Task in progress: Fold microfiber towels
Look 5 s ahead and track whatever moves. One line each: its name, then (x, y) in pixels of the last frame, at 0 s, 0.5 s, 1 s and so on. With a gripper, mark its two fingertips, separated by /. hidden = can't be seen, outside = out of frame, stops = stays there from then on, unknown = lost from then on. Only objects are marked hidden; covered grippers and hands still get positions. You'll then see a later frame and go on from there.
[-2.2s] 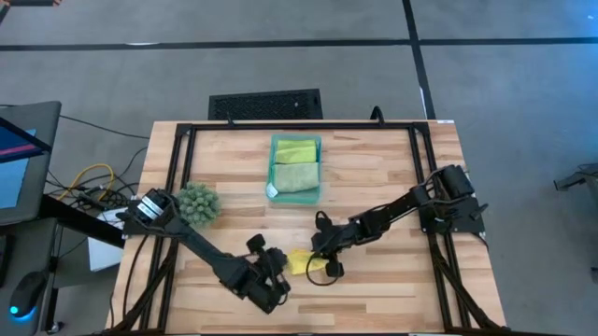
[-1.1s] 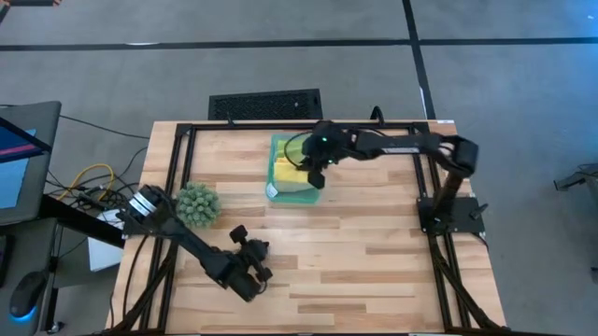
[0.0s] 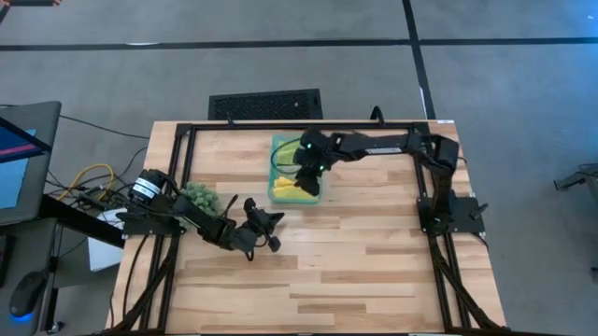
robot's right gripper: (296, 187)/(297, 180) (294, 193)/(294, 190) (293, 186)/(294, 184) (285, 182)/(284, 176) (281, 189)/(281, 187) (292, 177)/(293, 170) (306, 179)/(306, 178) (287, 155)/(288, 150) (292, 152)/(292, 151) (305, 174)/(305, 173) (318, 207)/(317, 206)

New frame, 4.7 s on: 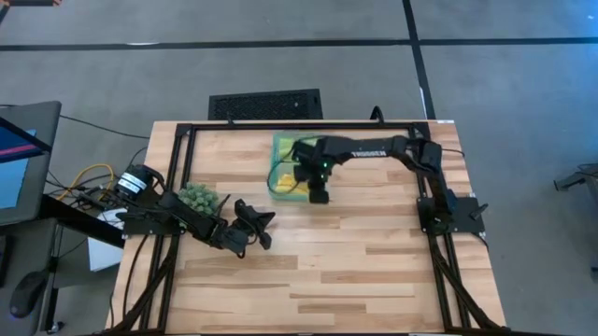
yellow microfiber towel: (296, 184) (305, 201) (305, 202) (310, 212) (313, 237) (314, 246) (314, 246) (314, 246) (313, 245) (311, 241) (311, 241)
teal plastic basket: (296, 167) (304, 181) (305, 181) (310, 191) (310, 213) (310, 222) stops
lime green microfiber towel: (298, 149) (306, 163) (306, 163) (314, 171) (310, 193) (308, 203) stops
pale green microfiber towel: (296, 174) (305, 189) (305, 189) (310, 199) (311, 221) (311, 231) (311, 231) (311, 231) (311, 230) stops
robot's right gripper: (310, 189)/(310, 188) (315, 198)/(315, 197) (297, 173)/(297, 173) (308, 176)/(308, 175) (301, 197)/(301, 196) (294, 204)/(294, 203) (306, 191)/(306, 190) (321, 202)/(321, 201) (295, 205)/(295, 204) (290, 202)/(290, 201) (299, 203)/(299, 202)

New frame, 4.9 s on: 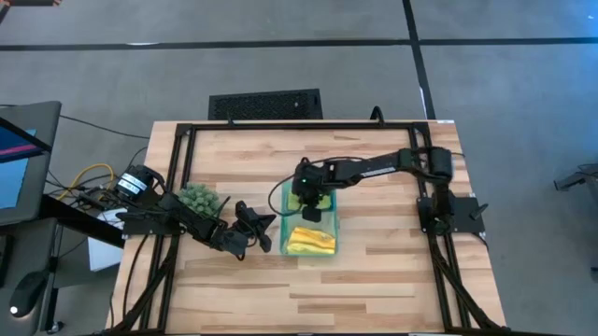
yellow microfiber towel: (311, 241) (310, 241) (310, 241) (308, 234) (301, 203) (298, 182) (301, 177) (301, 177) (291, 158) (290, 145) (291, 143)
teal plastic basket: (309, 218) (309, 218) (308, 218) (308, 212) (311, 186) (314, 169) (319, 164) (319, 164) (313, 152) (311, 145) (311, 144)
lime green microfiber towel: (308, 199) (308, 198) (308, 198) (309, 193) (319, 170) (327, 155) (333, 153) (333, 153) (330, 146) stops
pale green microfiber towel: (310, 226) (310, 226) (309, 226) (308, 220) (308, 192) (309, 173) (314, 169) (314, 169) (306, 153) (305, 145) (305, 144)
robot's right gripper: (300, 202)/(300, 201) (300, 198)/(300, 196) (306, 195)/(306, 194) (305, 182)/(305, 171) (306, 178)/(306, 177) (339, 144)/(341, 143) (339, 138)/(345, 130) (343, 200)/(341, 189) (300, 191)/(300, 190) (290, 166)/(290, 163) (316, 186)/(316, 185)

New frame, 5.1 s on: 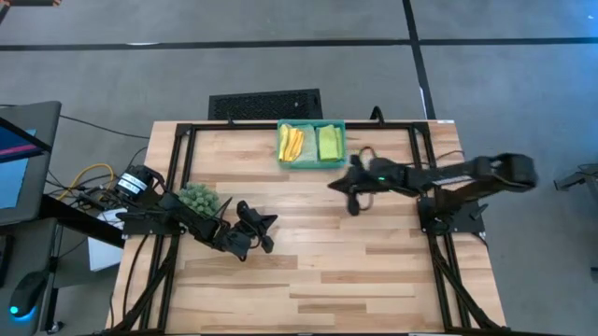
robot's left gripper: (277, 216)/(277, 216) (290, 205)/(290, 205) (298, 199)/(298, 199) (292, 193)/(292, 193) (260, 178)/(260, 178) (247, 195)/(247, 195) (231, 192)/(231, 192) stops
robot's right gripper: (325, 187)/(325, 186) (356, 194)/(356, 193) (376, 207)/(376, 207) (375, 205)/(375, 204) (373, 203)/(372, 201) (373, 195)/(373, 193) stops

